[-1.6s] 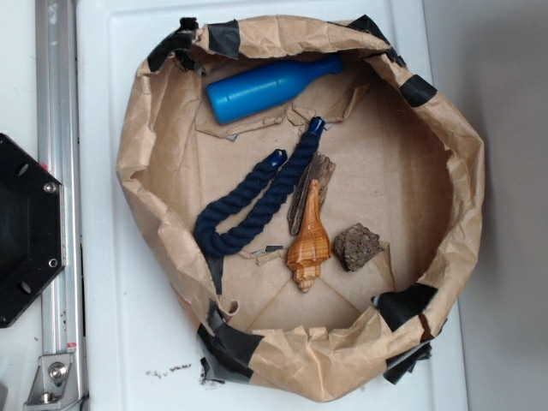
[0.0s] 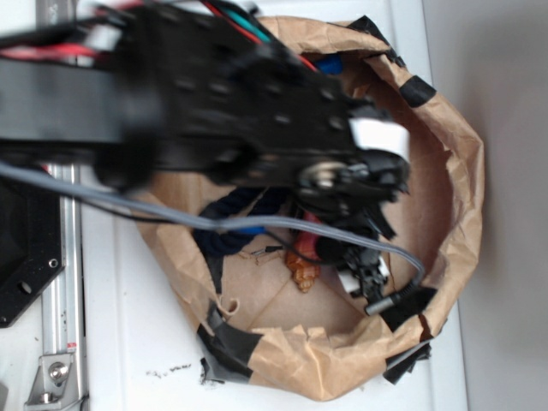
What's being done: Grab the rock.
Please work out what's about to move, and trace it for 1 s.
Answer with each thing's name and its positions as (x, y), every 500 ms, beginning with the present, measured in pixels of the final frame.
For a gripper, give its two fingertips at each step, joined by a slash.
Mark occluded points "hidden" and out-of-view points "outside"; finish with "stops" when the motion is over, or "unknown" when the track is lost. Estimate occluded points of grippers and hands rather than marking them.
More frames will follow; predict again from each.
black robot gripper: (348, 278)/(344, 197) (359, 283)/(360, 216) (351, 274)/(353, 225)

